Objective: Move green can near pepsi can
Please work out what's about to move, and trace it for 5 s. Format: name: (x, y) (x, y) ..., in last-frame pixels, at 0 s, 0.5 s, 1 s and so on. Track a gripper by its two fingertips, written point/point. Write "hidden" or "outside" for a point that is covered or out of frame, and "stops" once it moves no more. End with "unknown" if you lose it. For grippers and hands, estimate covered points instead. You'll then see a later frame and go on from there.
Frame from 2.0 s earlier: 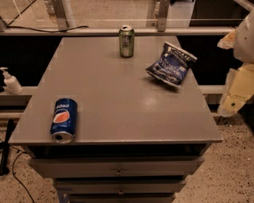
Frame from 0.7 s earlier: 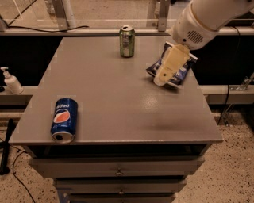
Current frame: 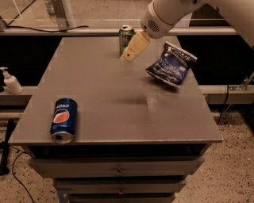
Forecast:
green can: (127, 41) (127, 41) (127, 41) (127, 41) (127, 41) (126, 41) (125, 41) (125, 42) (123, 41) (124, 44) (125, 50)
robot gripper: (124, 60)/(137, 31) (124, 60)/(136, 32) (125, 59)/(134, 34) (124, 57)/(131, 34) (119, 52)/(125, 34) (115, 48)/(121, 34) (114, 44)/(120, 36) (114, 43)/(120, 37) (113, 42)/(119, 36) (113, 45)/(119, 38) (114, 51)/(120, 42)

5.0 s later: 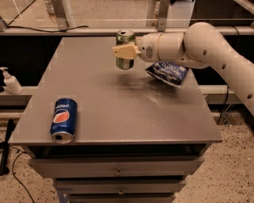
green can: (125, 50) (122, 53) (119, 64) (116, 77) (114, 91) (106, 103) (100, 113) (98, 114) (97, 115) stops
robot gripper: (114, 51)/(120, 42) (111, 54)/(117, 46) (107, 66)/(114, 55) (104, 80)/(111, 67) (101, 96)/(108, 80) (93, 109)/(101, 91) (87, 119)/(94, 98) (85, 122)/(92, 100) (84, 123)/(92, 101) (85, 137)/(93, 97) (95, 135)/(104, 87)

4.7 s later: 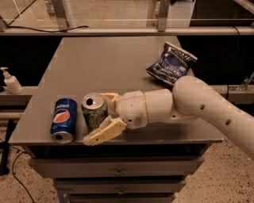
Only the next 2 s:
robot gripper: (85, 142)/(94, 95) (100, 132)/(109, 83) (115, 123)/(123, 71) (131, 97)/(141, 44) (148, 72)/(158, 17)

